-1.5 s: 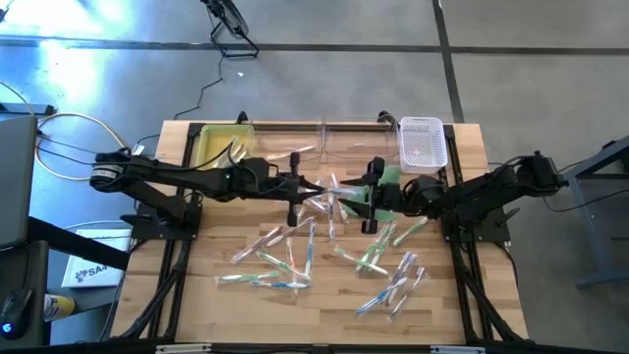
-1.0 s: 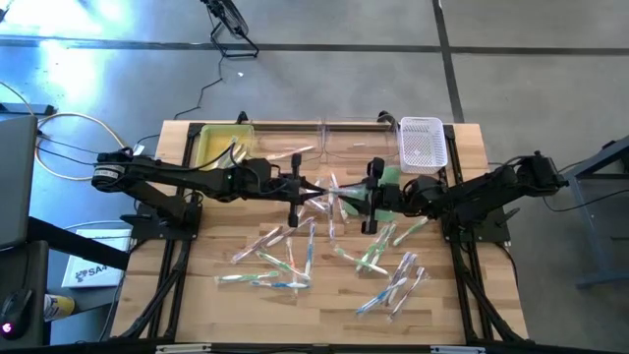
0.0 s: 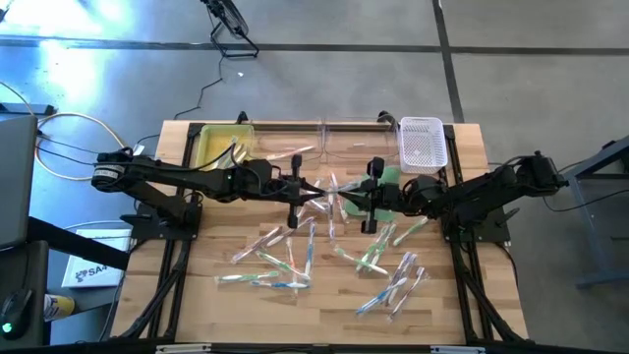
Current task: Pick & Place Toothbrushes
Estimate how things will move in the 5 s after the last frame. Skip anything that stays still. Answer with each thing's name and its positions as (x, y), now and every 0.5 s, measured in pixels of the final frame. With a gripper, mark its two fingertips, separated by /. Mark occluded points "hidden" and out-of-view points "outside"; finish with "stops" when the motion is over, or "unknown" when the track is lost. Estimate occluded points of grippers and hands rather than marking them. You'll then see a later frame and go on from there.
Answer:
wrapped green toothbrush: (342, 188) (342, 188) (342, 188) (342, 187) (342, 181) (345, 154) (354, 141) (363, 136) (361, 142) (360, 144) (358, 146)
robot's left gripper: (328, 193)/(328, 193) (328, 194)/(328, 194) (328, 192)/(328, 195) (329, 188)/(328, 199) (318, 174)/(317, 187) (297, 166)/(298, 179) (279, 163)/(279, 176) (280, 166)/(280, 178) stops
robot's right gripper: (340, 191)/(340, 190) (340, 191)/(340, 190) (340, 191)/(340, 190) (340, 191)/(340, 190) (340, 189)/(340, 189) (338, 155)/(338, 154) (346, 129)/(347, 129) (358, 134)/(358, 133) (363, 137)/(363, 136) (355, 137)/(360, 130) (340, 164)/(341, 158)

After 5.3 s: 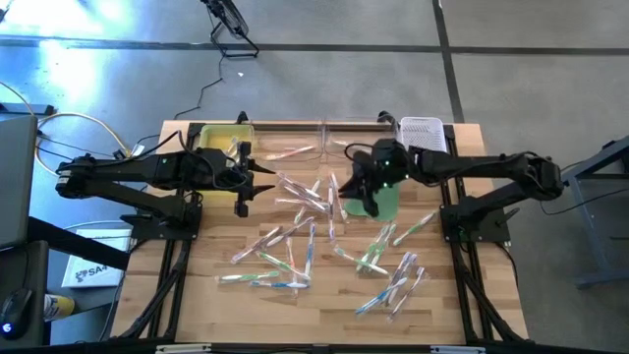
robot's left gripper: (276, 172)/(275, 184) (273, 179)/(272, 188) (267, 205)/(267, 206) stops
robot's right gripper: (340, 195)/(339, 191) (337, 212)/(337, 208) (338, 220)/(338, 216) (342, 222)/(342, 218) (342, 224)/(342, 223) (343, 222)/(343, 222) (342, 232)/(342, 232) (341, 237)/(342, 231) (341, 237)/(342, 231) (342, 243)/(344, 235) (349, 264)/(350, 253)

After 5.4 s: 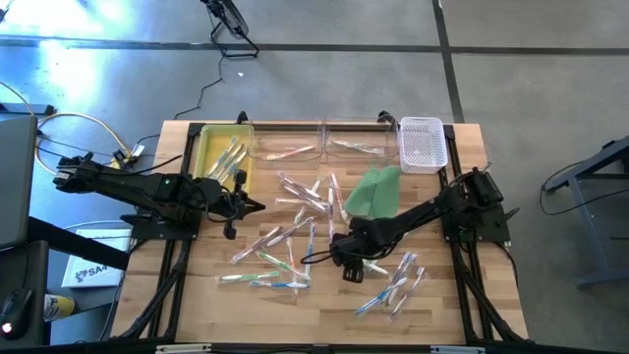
wrapped green toothbrush: (361, 261) (361, 261) (362, 261) (363, 248) (360, 216) (354, 172) (354, 141) (355, 144) (358, 148) (356, 151) (354, 152)
robot's right gripper: (347, 260)/(349, 249) (349, 261)/(351, 250) (349, 257)/(350, 254) (347, 254)/(347, 254) (341, 214)/(341, 214) (332, 163)/(333, 162) (339, 130)/(339, 130) (340, 131)/(340, 131) (347, 141)/(347, 141) (348, 147)/(349, 145) (348, 142)/(350, 136)

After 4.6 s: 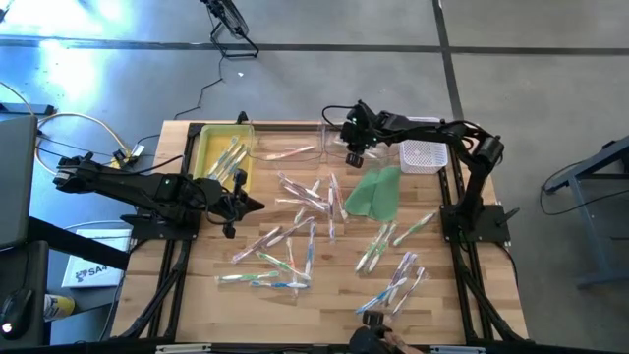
robot's right gripper: (347, 147)/(349, 144) (345, 141)/(347, 136) (331, 161)/(332, 158) (342, 199)/(343, 196) (330, 207)/(331, 204) (328, 213)/(329, 210) (320, 215)/(321, 212) (321, 200)/(324, 198) (330, 203)/(333, 202) (330, 214)/(332, 213) (325, 213)/(325, 213)

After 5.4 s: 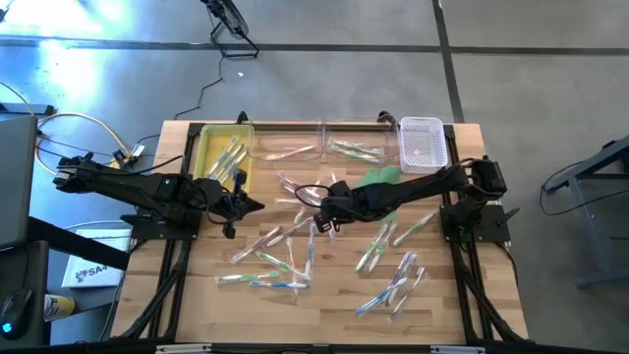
wrapped purple toothbrush: (331, 216) (331, 216) (331, 216) (331, 216) (328, 214) (331, 202) (345, 179) (370, 161) (395, 144) (409, 133) (413, 136)
robot's right gripper: (331, 213)/(331, 213) (331, 217)/(334, 216) (329, 222)/(335, 219) (330, 227)/(336, 225) (337, 230)/(337, 230) (341, 216)/(342, 216) (351, 193)/(351, 193) (376, 178)/(376, 178) (407, 166)/(407, 166) (422, 158)/(423, 158) (426, 156)/(426, 156)

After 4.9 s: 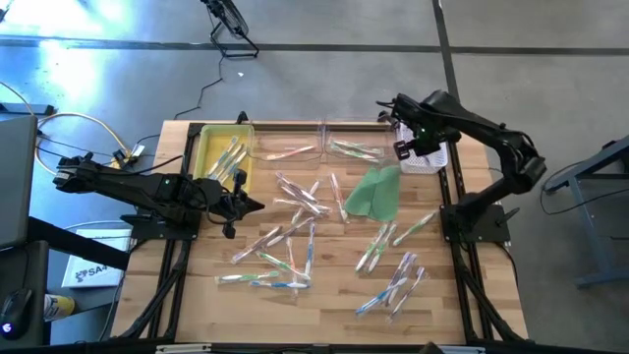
wrapped purple toothbrush: (412, 135) (417, 143) stops
robot's right gripper: (426, 156)/(426, 156) (426, 159)/(426, 159) (424, 157)/(429, 155) (425, 161)/(427, 160) (406, 157)/(406, 157) (359, 163)/(359, 163) (343, 174)/(343, 174) (337, 185)/(337, 185) (335, 194)/(337, 191) stops

